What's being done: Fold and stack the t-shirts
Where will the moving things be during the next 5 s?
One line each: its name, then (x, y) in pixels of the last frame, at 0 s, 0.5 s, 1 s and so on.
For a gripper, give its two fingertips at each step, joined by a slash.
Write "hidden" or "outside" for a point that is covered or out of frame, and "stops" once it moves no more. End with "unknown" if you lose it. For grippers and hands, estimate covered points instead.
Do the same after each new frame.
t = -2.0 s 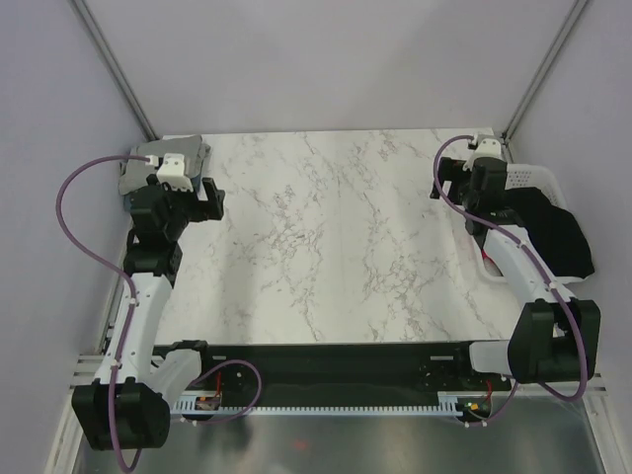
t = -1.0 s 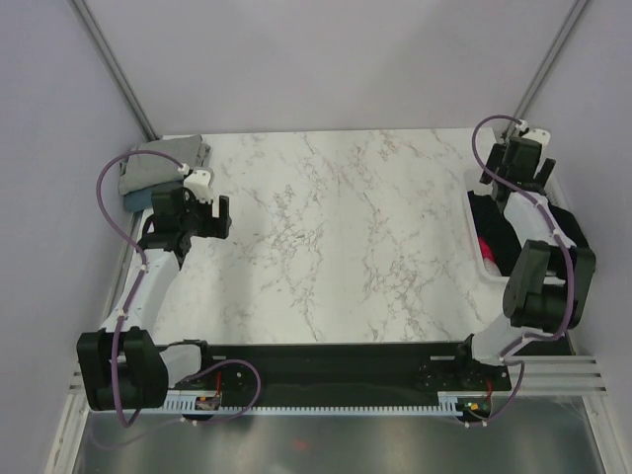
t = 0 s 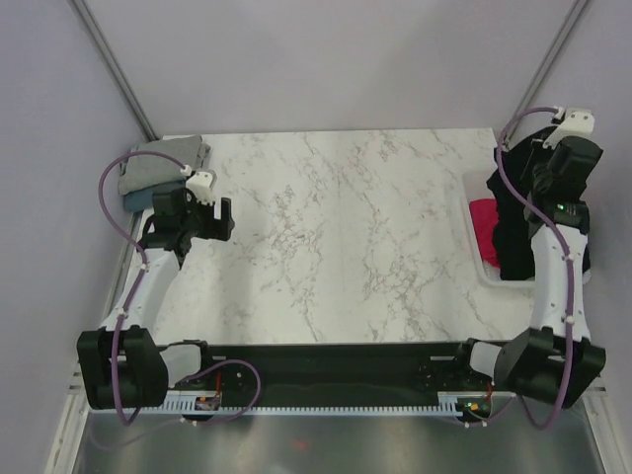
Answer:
black t-shirt: (533, 209) (437, 107) (380, 235) (367, 264) (367, 263) (365, 262) (365, 262) (365, 262) (365, 262) (324, 244) (219, 200)
robot's left gripper: (204, 216)/(232, 223) (206, 213)/(235, 220) (221, 217)/(245, 225) (268, 237)/(284, 250) (269, 235)/(281, 242) (269, 219)/(272, 220) (227, 183)/(247, 194) (255, 236)/(274, 241) (271, 232)/(271, 232) (237, 182)/(237, 182) (255, 93)/(255, 93)
robot's right gripper: (536, 159)/(536, 159) (461, 81)/(461, 80) (414, 191)/(437, 177) (381, 236)/(396, 222) (379, 232)/(396, 215) (381, 232)/(399, 215) (380, 232)/(398, 215) (378, 227)/(396, 210) (379, 228)/(396, 211) (380, 231)/(398, 215) (380, 225)/(398, 209)

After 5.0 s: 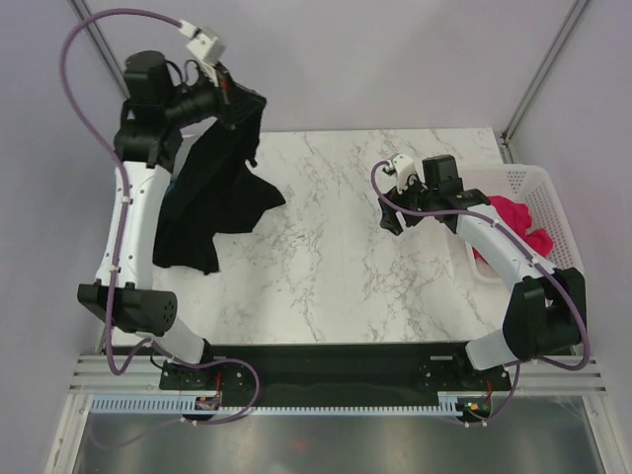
black t-shirt: (209, 196) (238, 216) (235, 217) (229, 217) (225, 217) (232, 217) (287, 222) (311, 223) stops
robot's left gripper: (267, 99)/(267, 99) (368, 180)/(374, 187) (234, 182)/(257, 189) (171, 242)/(199, 240) (169, 237)/(200, 235) (171, 238)/(201, 237) (183, 235)/(210, 235) (180, 226)/(208, 227) (180, 232)/(208, 233) stops
robot's right gripper: (381, 224)/(399, 208) (382, 229)/(398, 207) (340, 239)/(350, 217) (270, 255)/(279, 234) (272, 248)/(283, 228) (292, 220)/(292, 220) (351, 207)/(363, 195) (316, 274)/(318, 257) (297, 308)/(295, 291) (288, 293)/(286, 276) (288, 275)/(288, 272)

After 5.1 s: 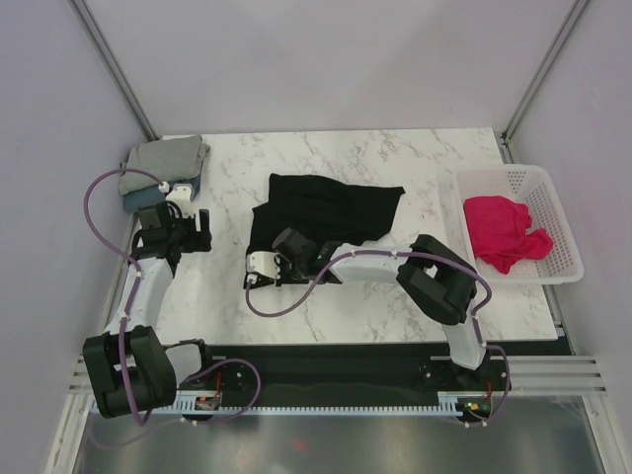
black t-shirt: (311, 223) (311, 212) (323, 196) (342, 206) (345, 205) (351, 203) (346, 204) (339, 211) (334, 220) (341, 236) (341, 236)
robot's left gripper: (182, 235)/(209, 236) (185, 238)/(212, 239) (189, 238)/(215, 240) (240, 232)/(258, 235) (279, 199)/(293, 200) (295, 191)/(303, 188) (292, 197)/(292, 197) (253, 159)/(253, 159) (241, 156)/(259, 168) (282, 225)/(296, 242) (278, 260)/(290, 277)
robot's right gripper: (289, 273)/(289, 272) (256, 210)/(256, 210) (368, 128)/(368, 128) (395, 190)/(395, 190) (405, 172)/(405, 172) (411, 171)/(411, 171) (409, 172)/(409, 172) (400, 161)/(400, 161) (389, 148)/(389, 148) (385, 179)/(385, 179) (385, 177)/(385, 177)

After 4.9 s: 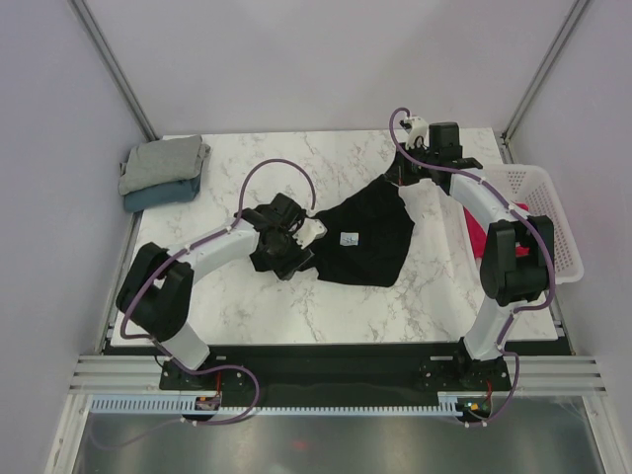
black t-shirt: (341, 236) (341, 236) (344, 235) (332, 234) (328, 239) (337, 241) (345, 233) stops
robot's left gripper: (278, 260)/(290, 277) (281, 258)/(282, 260) (268, 226)/(268, 226) (247, 202)/(247, 202) (249, 185)/(262, 205) (267, 216)/(278, 238) (289, 290)/(293, 312) (290, 290)/(297, 313) (293, 284)/(298, 298) (296, 272)/(297, 276) (296, 286)/(301, 300)
robot's right gripper: (385, 177)/(385, 177) (385, 176)/(385, 176) (388, 168)/(388, 168) (388, 149)/(388, 149) (375, 145)/(375, 145) (395, 143)/(395, 143) (411, 158)/(411, 158) stops

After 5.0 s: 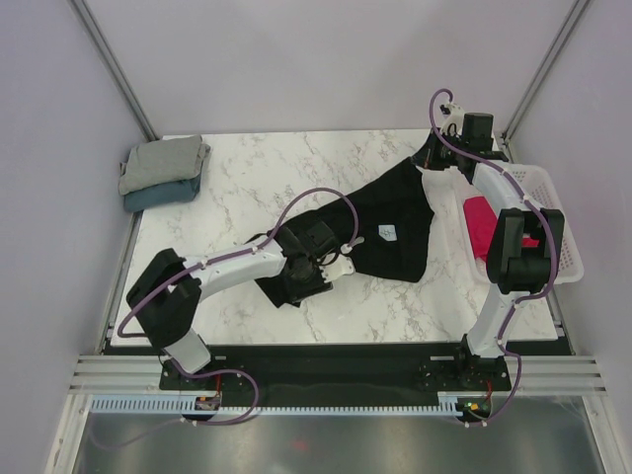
robot's left gripper: (296, 284)/(300, 299) (296, 296)/(300, 310) (296, 301)/(299, 309) (294, 281)/(294, 281) (268, 243)/(268, 243) (255, 227)/(255, 227) stops
robot's right gripper: (411, 160)/(411, 160) (411, 160)/(411, 160) (411, 160)/(411, 160) (410, 163)/(410, 163) (406, 173)/(406, 173) (413, 181)/(421, 180) (412, 201)/(421, 199) (410, 197)/(410, 197) (399, 155)/(399, 155) (388, 138)/(394, 140) (409, 152)/(418, 154)

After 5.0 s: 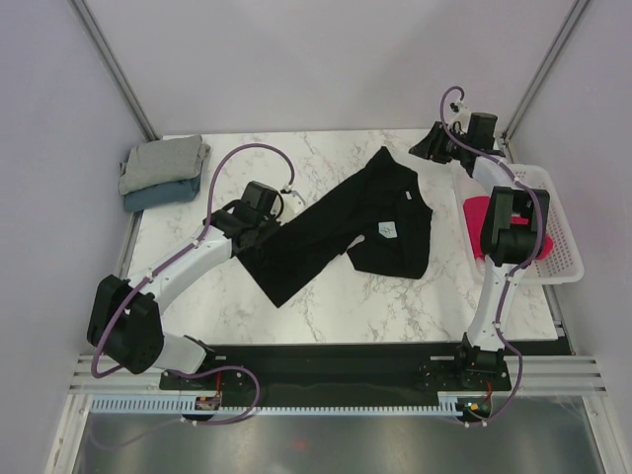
black t-shirt: (348, 225) (348, 225) (348, 225) (348, 225) (348, 225) (348, 225) (348, 225) (348, 224) (349, 209) (337, 198) (351, 202)
robot's left gripper: (256, 229)/(256, 229) (255, 232)/(255, 232) (255, 232)/(255, 232) (255, 232)/(255, 232) (255, 232)/(255, 232) (255, 232)/(255, 232) (255, 232)/(255, 232) (252, 227)/(252, 227) (237, 186)/(237, 186) (191, 131)/(191, 131) (70, 132)/(70, 132)
robot's right gripper: (409, 152)/(418, 154) (411, 166)/(419, 169) (411, 165)/(419, 168) (412, 168)/(415, 169) (411, 168)/(416, 169) (410, 169)/(414, 171) (411, 171)/(413, 172) (413, 163)/(413, 163) (449, 82)/(449, 82) (495, 90)/(495, 90) outside

